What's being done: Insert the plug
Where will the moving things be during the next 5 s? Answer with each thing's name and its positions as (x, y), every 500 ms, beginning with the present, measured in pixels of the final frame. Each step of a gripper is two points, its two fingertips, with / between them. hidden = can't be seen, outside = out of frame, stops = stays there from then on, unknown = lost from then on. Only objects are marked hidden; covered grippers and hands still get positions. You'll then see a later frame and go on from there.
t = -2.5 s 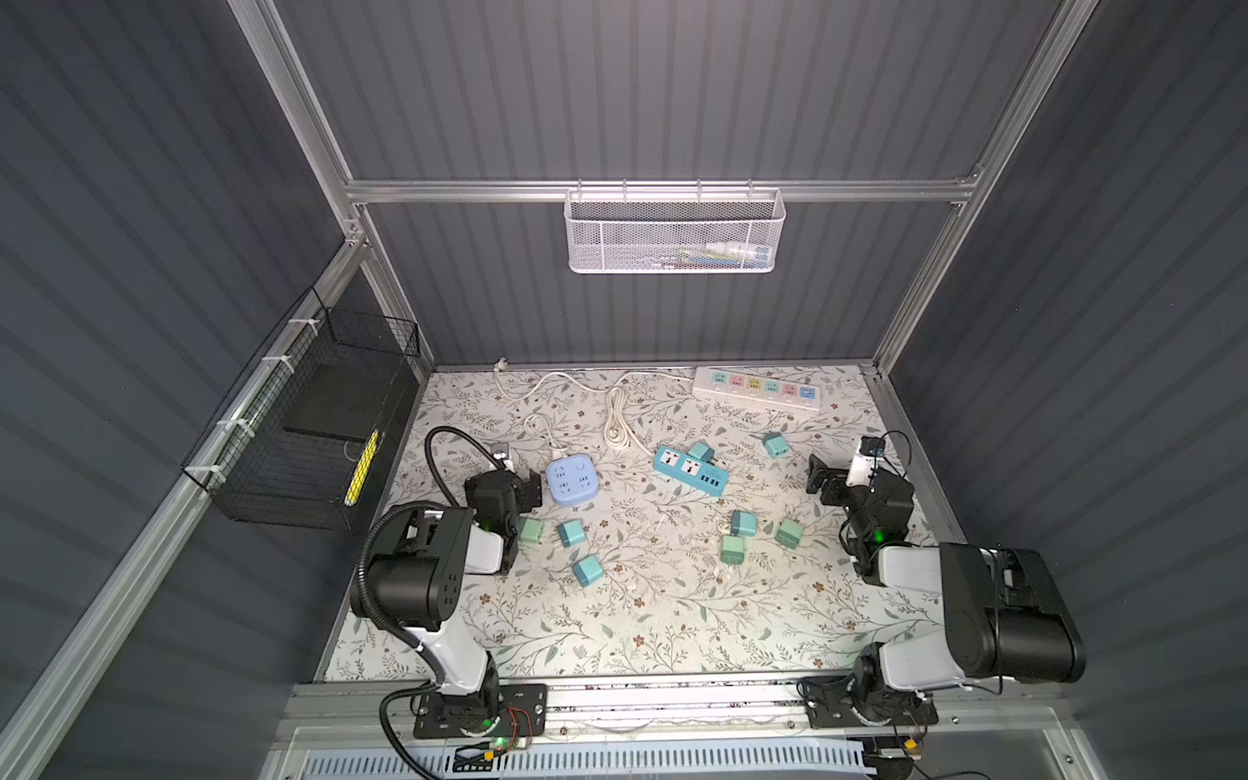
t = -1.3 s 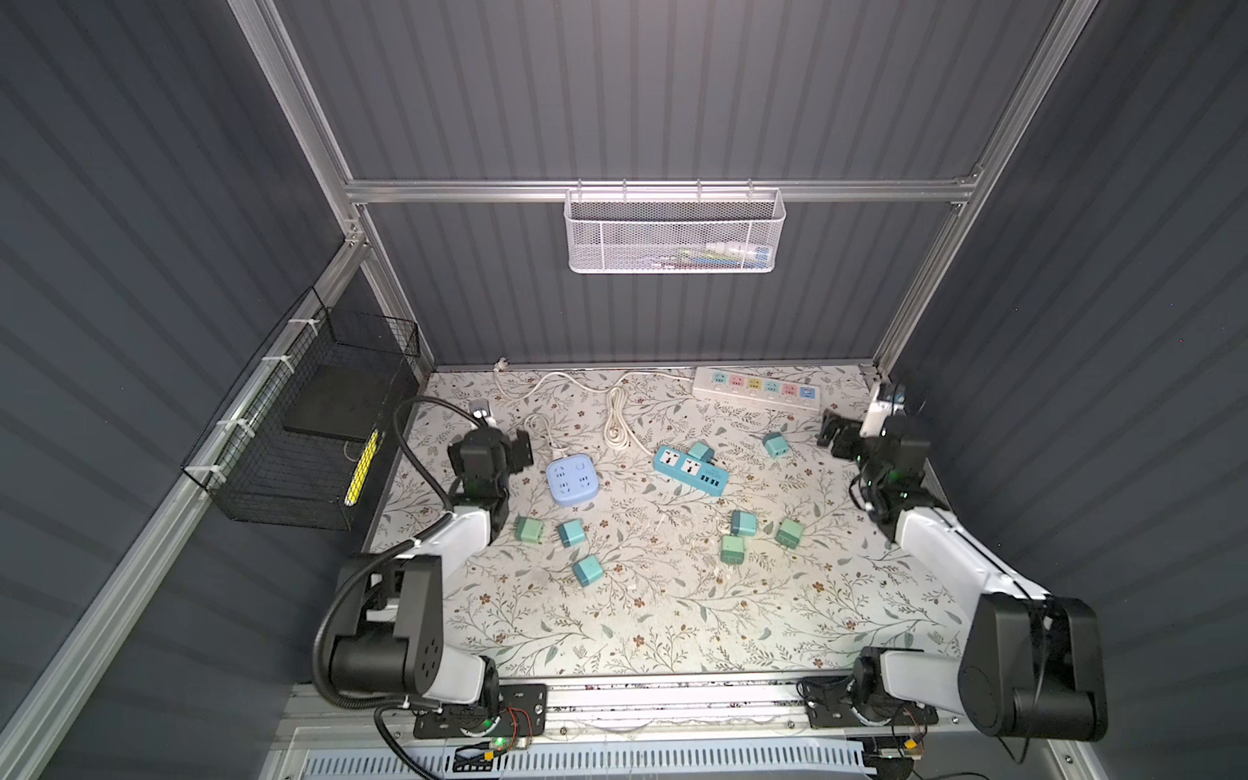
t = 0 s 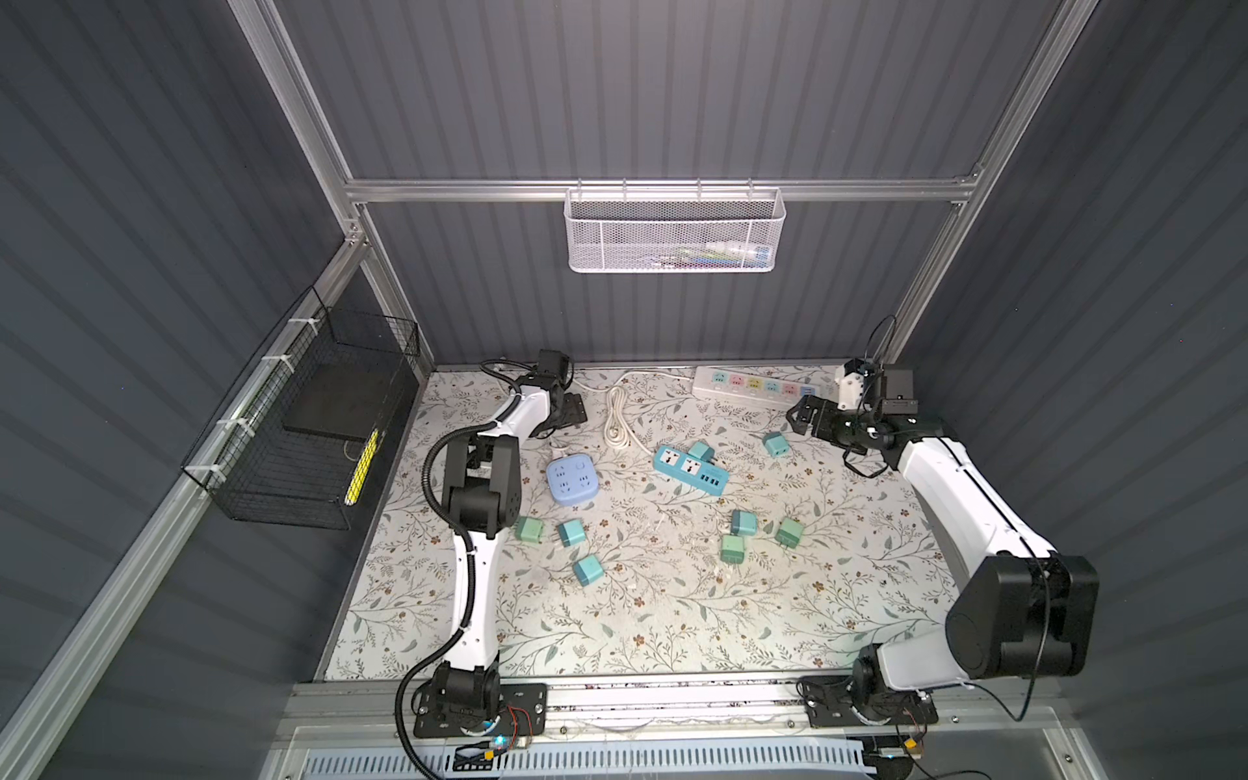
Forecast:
blue square socket block: (571, 480) (577, 484) (579, 484) (581, 486) hidden hidden (548, 470) (548, 470) hidden hidden (542, 468)
robot's left gripper: (543, 427)/(578, 416) (592, 417)/(623, 410) (604, 401)/(638, 395) (593, 461)/(639, 469) (555, 483)/(599, 495) (515, 478)/(563, 480) (512, 535)/(553, 516) (526, 534)/(564, 514) (577, 516)/(611, 502) (564, 491)/(598, 485) (536, 420)/(576, 416)
robot's right gripper: (787, 416)/(828, 430) (788, 420)/(831, 433) (784, 422)/(827, 434) (754, 426)/(797, 433) (750, 424)/(793, 429) (751, 421)/(794, 427) (747, 421)/(787, 425) stops

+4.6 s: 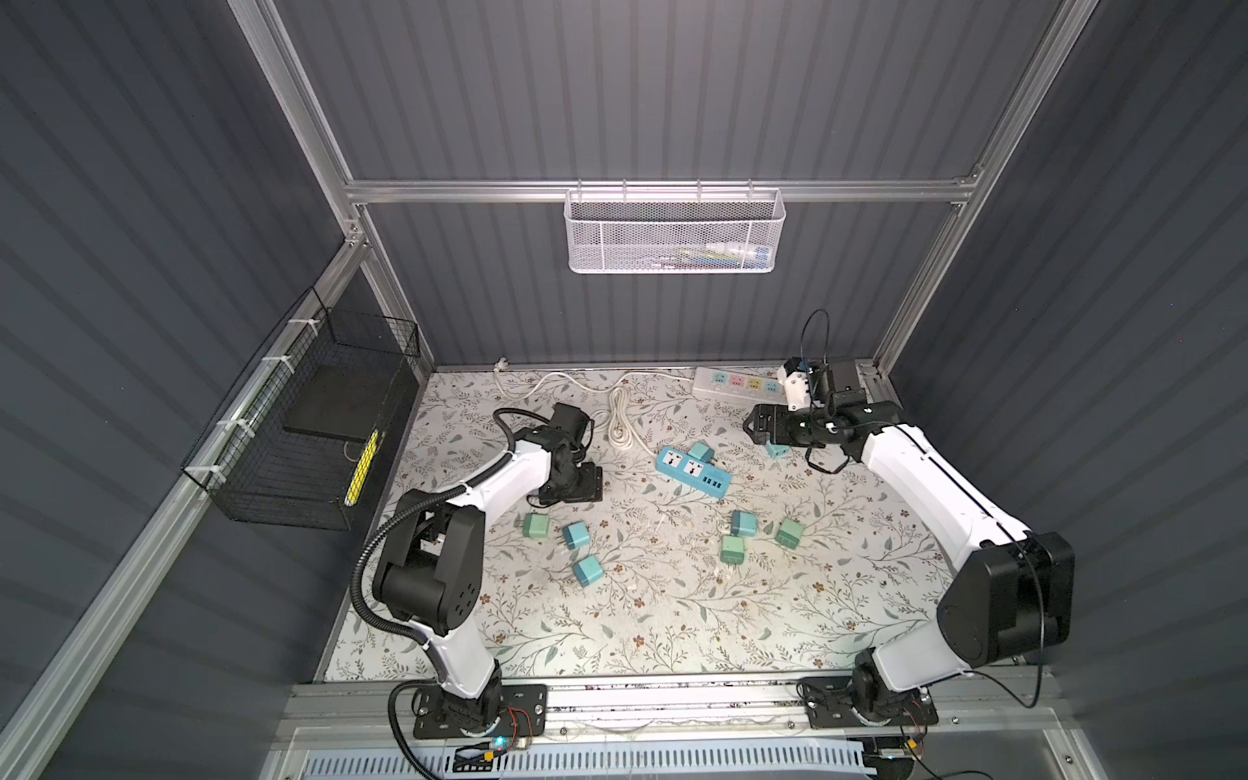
blue square socket block: hidden (542, 468) (536, 480) (562, 500) (577, 514) (577, 515) hidden hidden hidden hidden hidden
robot's left gripper: (562, 496)/(597, 493) (542, 406)/(578, 402) (559, 442)/(587, 439) (606, 466)/(635, 459) (594, 443)/(633, 438) (590, 539)/(626, 548) (577, 568)/(611, 577) (575, 570)/(610, 580) (577, 566)/(609, 575) (587, 575)/(621, 583) (587, 579)/(614, 583)
robot's right gripper: (744, 426)/(784, 429) (740, 429)/(779, 433) (740, 438)/(780, 444) (738, 439)/(777, 444) (735, 439)/(771, 441) (728, 441)/(761, 445) (722, 446)/(755, 450) stops

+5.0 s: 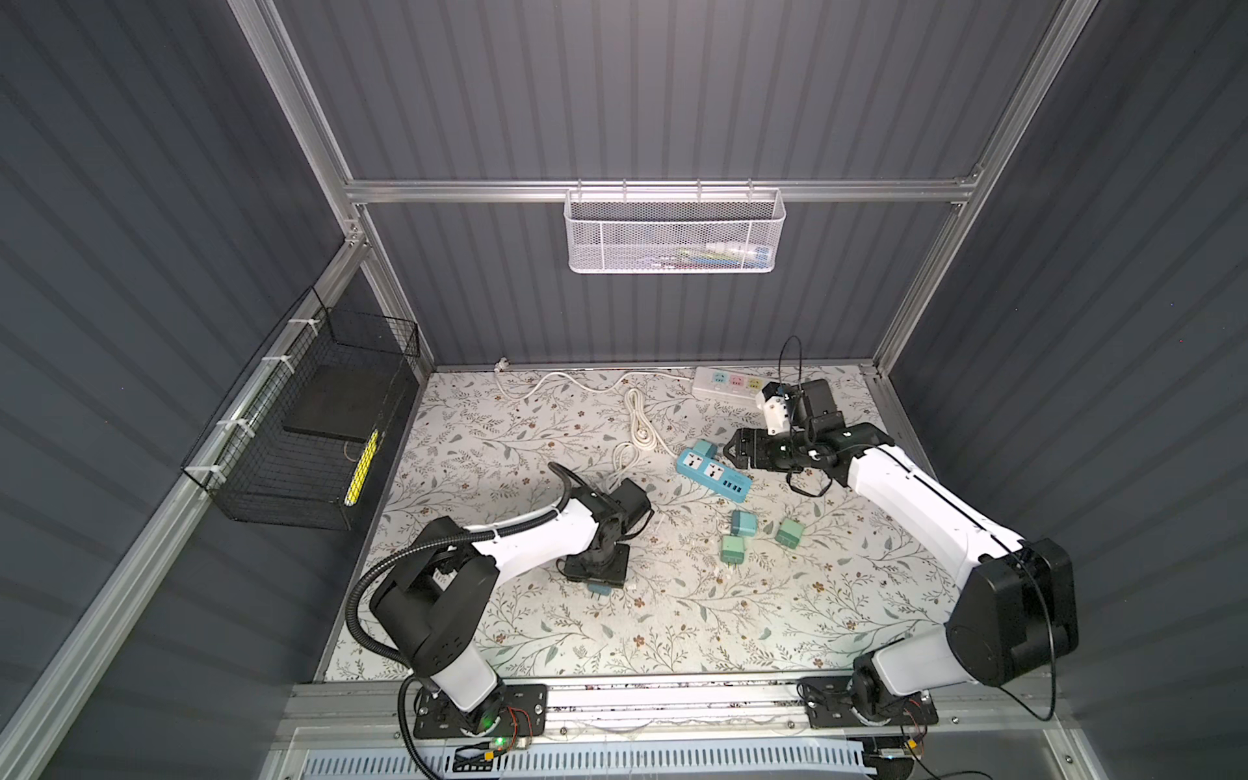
teal plug cube: (599, 583) hidden hidden (681, 484) (684, 482) hidden hidden (638, 477) (603, 499) hidden hidden
robot's left gripper: (587, 579)/(614, 583) (587, 587)/(609, 590) (616, 547)/(637, 553) (666, 488)/(684, 501) (672, 482)/(688, 497) (672, 480)/(689, 495) (647, 461)/(682, 486) (527, 462)/(577, 451) (503, 507)/(548, 484) (490, 516)/(519, 484) (499, 510)/(526, 478)
robot's right gripper: (724, 452)/(760, 455) (724, 454)/(758, 457) (720, 458)/(750, 459) (706, 466)/(719, 467) (677, 474)/(689, 476) (675, 480)/(681, 480) (670, 475)/(678, 474) (635, 471)/(644, 468) (591, 493)/(601, 488) (575, 480)/(585, 474) (571, 493)/(581, 486)

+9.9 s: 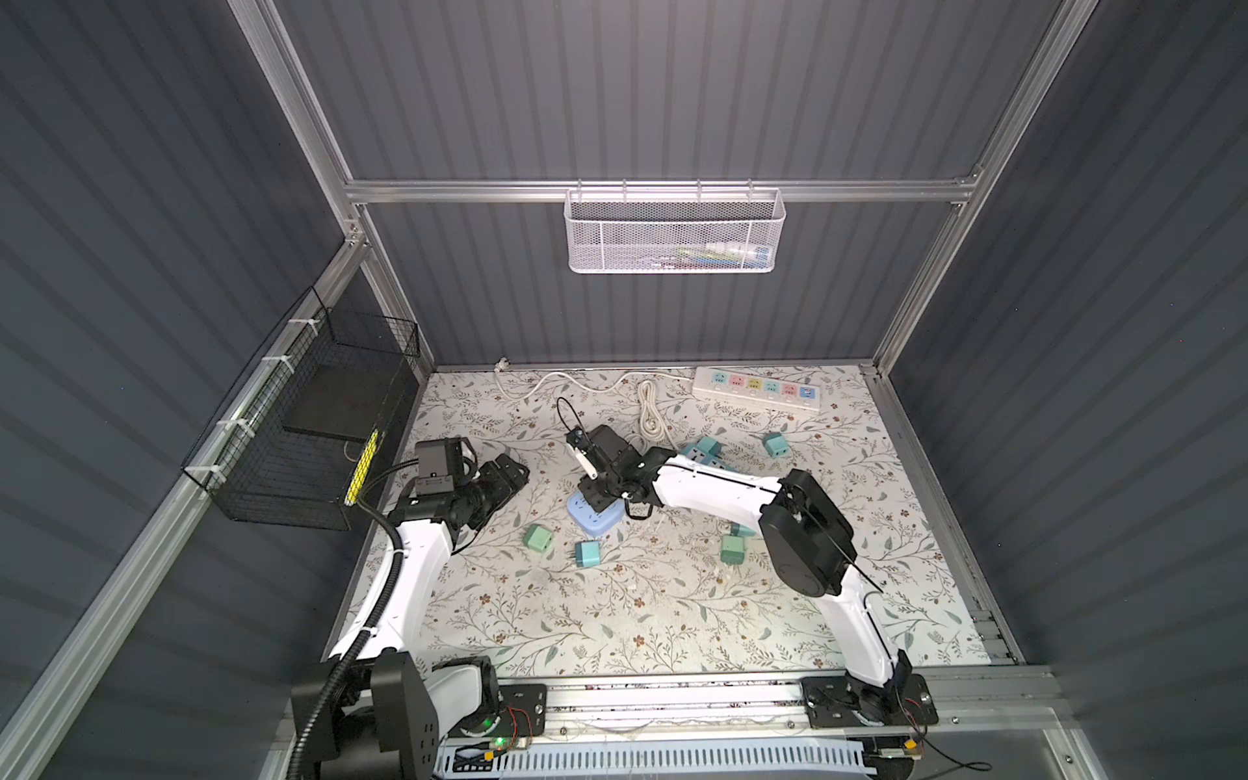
robot's left gripper: (498, 499)/(526, 470) (497, 494)/(527, 463) (500, 485)/(530, 455) (505, 511)/(533, 480) (544, 535)/(579, 517) (571, 545)/(607, 536) (588, 561)/(623, 557) (596, 563)/(632, 559) (559, 529)/(602, 534) (585, 563)/(622, 575) (598, 569)/(632, 581)
robot's right gripper: (587, 490)/(597, 482) (584, 487)/(597, 477) (582, 471)/(603, 455) (594, 482)/(615, 467) (617, 471)/(646, 453) (683, 495)/(719, 484) (683, 483)/(719, 475) (692, 469)/(737, 461) (701, 467)/(729, 468) stops

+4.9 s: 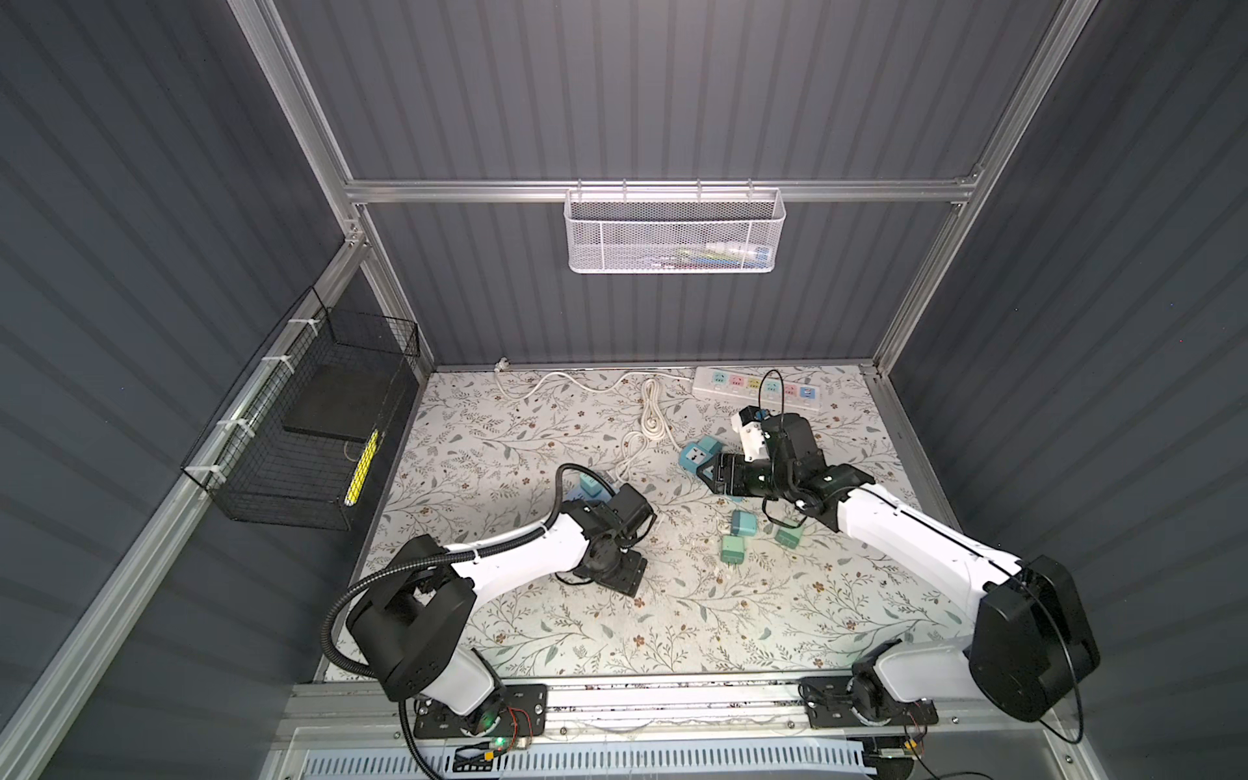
teal plug cube: hidden hidden hidden hidden hidden hidden hidden hidden (636, 503) (624, 499) (607, 499)
robot's left gripper: (601, 572)/(634, 584) (597, 566)/(623, 578) (605, 565)/(624, 575) (604, 565)/(622, 576) (608, 564)/(625, 575) (629, 513)/(647, 523) (637, 509)/(654, 521) (637, 508)/(654, 521) (626, 501)/(651, 518) (531, 505)/(584, 501) (502, 525)/(555, 506)
robot's right gripper: (698, 471)/(726, 473) (698, 472)/(725, 474) (699, 473)/(726, 475) (699, 473)/(725, 476) (697, 475)/(724, 477) (692, 484)/(711, 485) (656, 501)/(672, 501) (639, 505)/(648, 505) (638, 505)/(645, 504) (621, 492)/(630, 489) (601, 498)/(610, 493)

